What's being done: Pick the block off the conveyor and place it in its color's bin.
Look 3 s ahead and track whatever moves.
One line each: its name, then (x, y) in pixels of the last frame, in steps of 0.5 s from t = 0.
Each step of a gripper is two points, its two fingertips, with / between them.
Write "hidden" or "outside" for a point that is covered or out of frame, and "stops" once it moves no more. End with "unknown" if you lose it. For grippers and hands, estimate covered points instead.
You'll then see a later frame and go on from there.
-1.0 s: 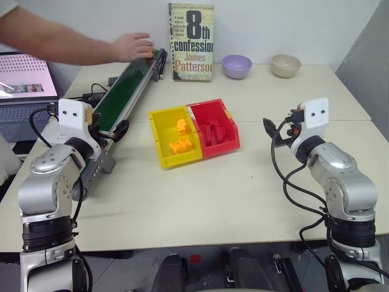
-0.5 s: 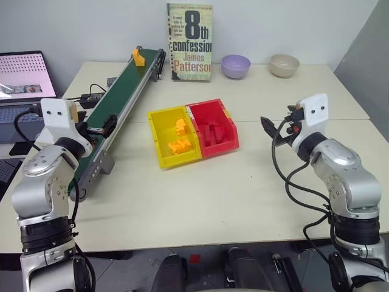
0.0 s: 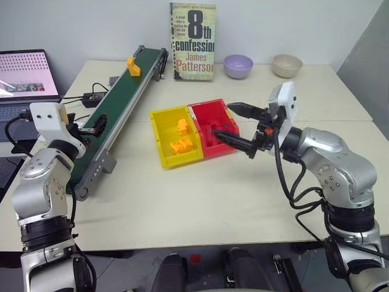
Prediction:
yellow-orange toy block: (133, 68) (125, 80) (114, 94) (102, 110) (111, 113) (125, 111) (156, 109)
left gripper: (105, 114)/(75, 114) (102, 115)/(72, 114) (98, 113)/(68, 112) (99, 114)/(70, 114) (114, 110)/(91, 110) (132, 103)/(115, 102) (170, 97)/(159, 94)
right gripper: (227, 106)/(213, 133) (225, 107)/(210, 133) (222, 114)/(210, 142) (222, 117)/(210, 144) (227, 117)/(214, 145) (233, 118)/(219, 144) (240, 125)/(224, 154)

